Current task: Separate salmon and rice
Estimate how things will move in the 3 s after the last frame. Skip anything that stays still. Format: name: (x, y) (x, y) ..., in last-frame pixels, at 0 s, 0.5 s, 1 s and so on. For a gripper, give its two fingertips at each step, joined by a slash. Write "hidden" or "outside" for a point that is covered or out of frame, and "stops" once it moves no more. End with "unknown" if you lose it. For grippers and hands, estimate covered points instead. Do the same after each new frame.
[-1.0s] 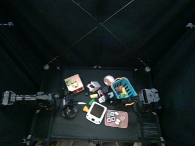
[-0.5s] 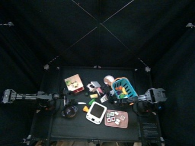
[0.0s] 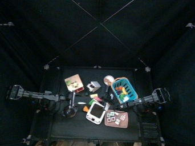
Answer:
salmon sushi toy: (98, 99) (95, 101) (94, 103) stops
left gripper: (83, 107)/(84, 97) (90, 108)/(92, 99) (92, 108)/(94, 100) (93, 108)/(95, 100) (93, 108)/(94, 101) stops
right gripper: (95, 98)/(96, 97) (92, 101)/(93, 100) (91, 103)/(92, 101) stops

